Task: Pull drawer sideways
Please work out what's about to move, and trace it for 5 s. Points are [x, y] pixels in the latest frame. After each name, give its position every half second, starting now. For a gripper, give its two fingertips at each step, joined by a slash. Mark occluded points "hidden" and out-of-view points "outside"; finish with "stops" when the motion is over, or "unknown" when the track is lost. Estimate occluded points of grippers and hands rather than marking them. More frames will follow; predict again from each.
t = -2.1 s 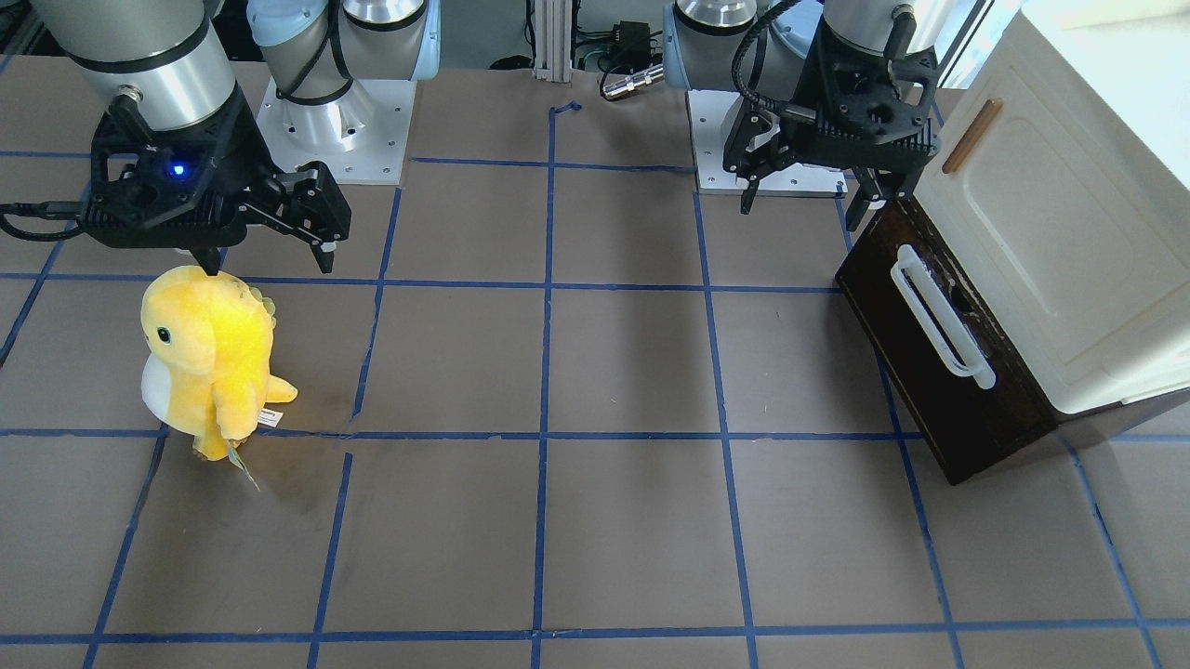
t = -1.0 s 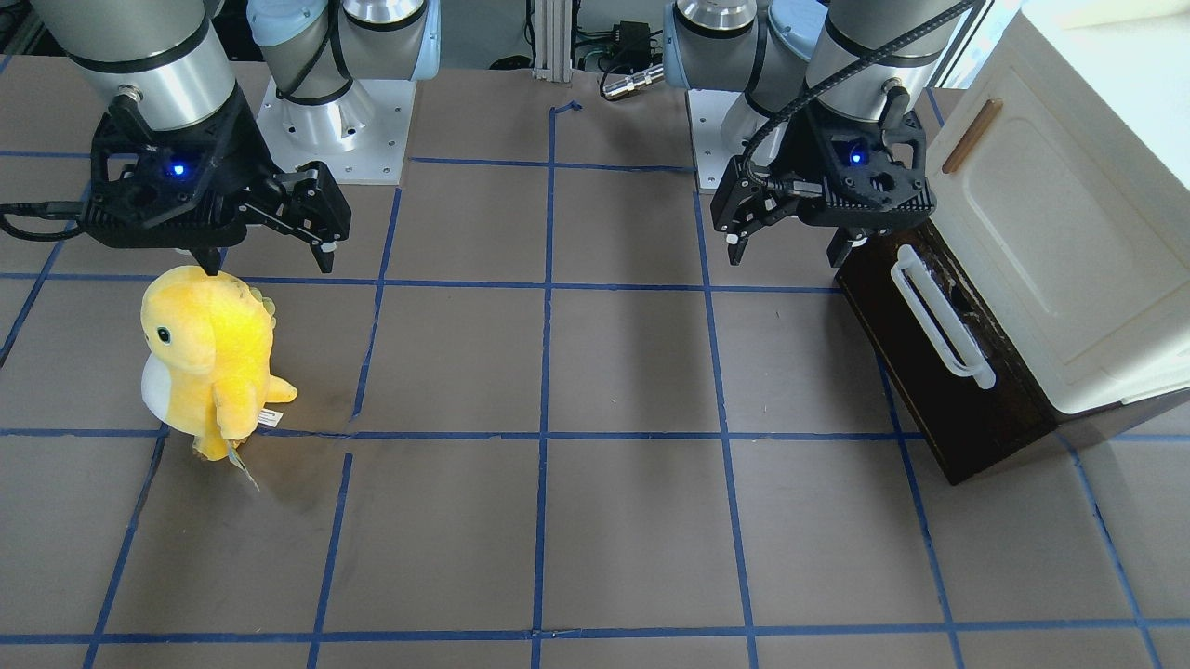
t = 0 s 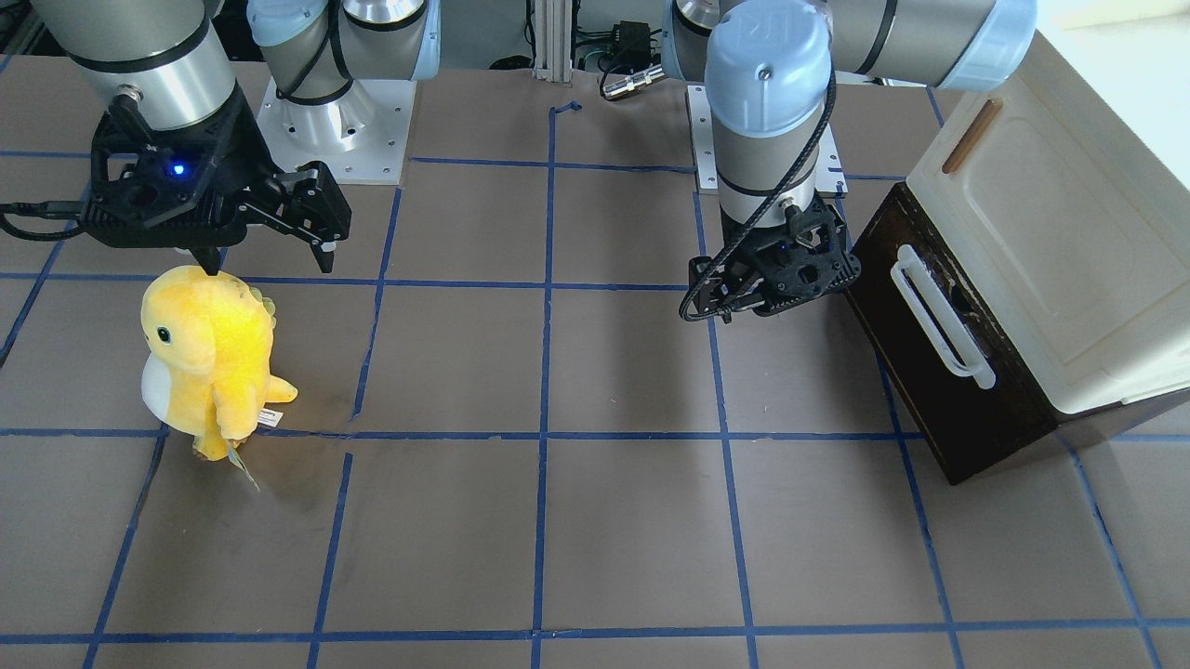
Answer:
robot's left gripper: [805, 284]/[730, 315] [860, 291]/[793, 331] [888, 295]/[826, 332] [936, 302]/[876, 336] [949, 312]/[893, 342] [950, 313]/[898, 340] [957, 312]/[907, 338] [965, 308]/[916, 332] [965, 306]/[921, 329] [956, 310]/[911, 332] [955, 311]/[913, 332]

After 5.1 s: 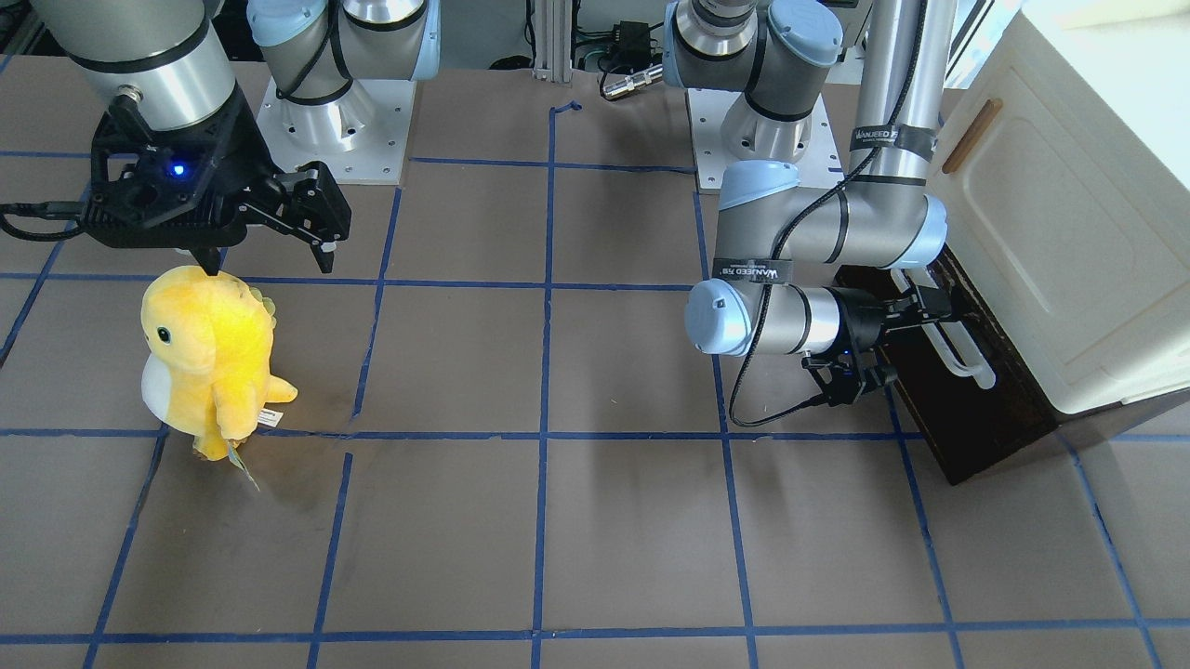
dark brown drawer with white handle: [989, 322] [989, 322] [989, 322] [989, 322] [989, 322] [989, 322] [989, 322] [987, 322] [986, 323] [977, 326] [965, 328]
robot's left gripper: [955, 311]/[913, 332] [952, 312]/[916, 330] [948, 314]/[921, 328] [952, 312]/[928, 324] [953, 314]/[930, 325] [951, 315]/[928, 326] [949, 316]/[933, 324] [946, 316]/[934, 323] [942, 319]/[930, 325] [929, 326]/[916, 332] [911, 331]/[899, 337]

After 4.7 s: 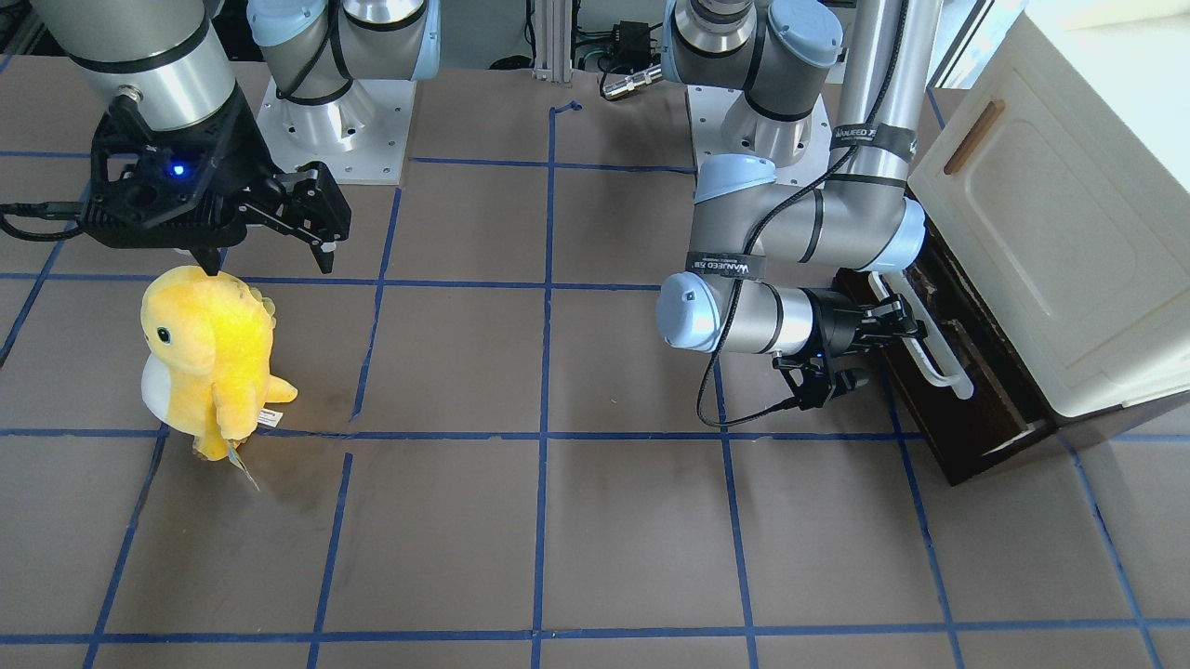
dark brown drawer with white handle: [972, 327] [960, 329] [950, 331] [944, 332] [939, 333] [934, 335] stops
robot's left gripper: [923, 329]/[911, 335] [904, 332]/[892, 338] [886, 335]/[874, 341] [876, 337]/[863, 342] [872, 338]/[860, 344] [866, 339]/[854, 344] stops

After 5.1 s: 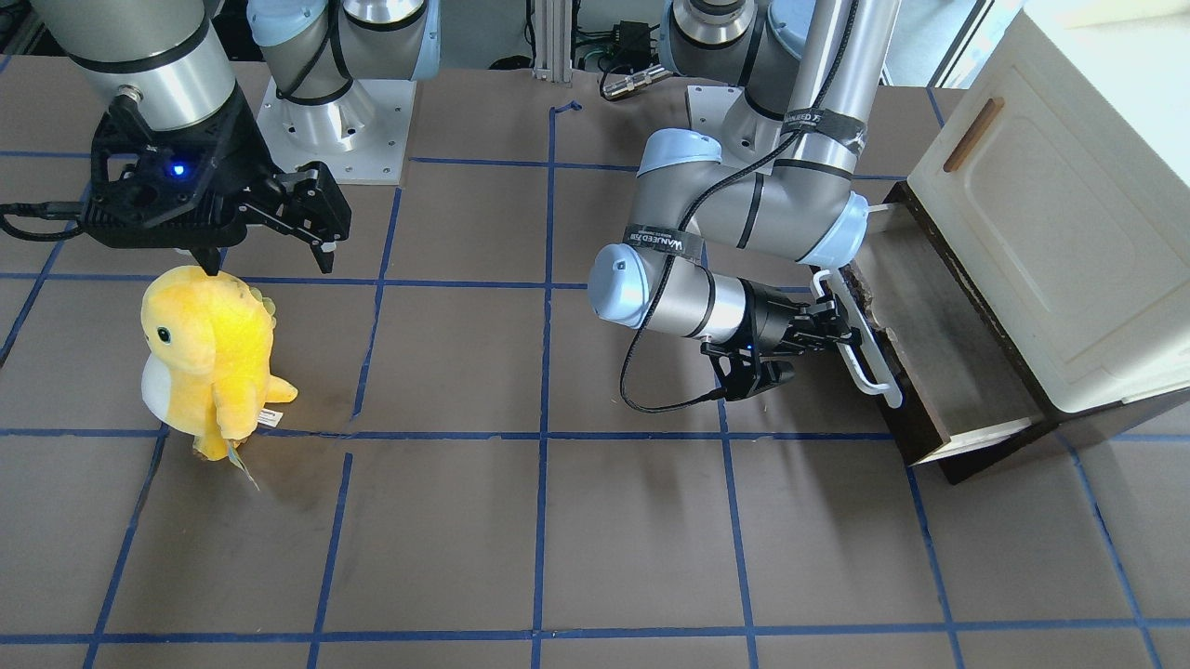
robot's left gripper: [858, 337]/[846, 342] [859, 336]/[847, 342] [860, 336]/[848, 341] [861, 336]/[849, 341] [862, 335]/[849, 340] [863, 334]/[849, 340] [869, 331]/[842, 342] [872, 329]/[837, 344] [865, 324]/[825, 335] [815, 312]/[767, 317] [781, 276]/[728, 276]

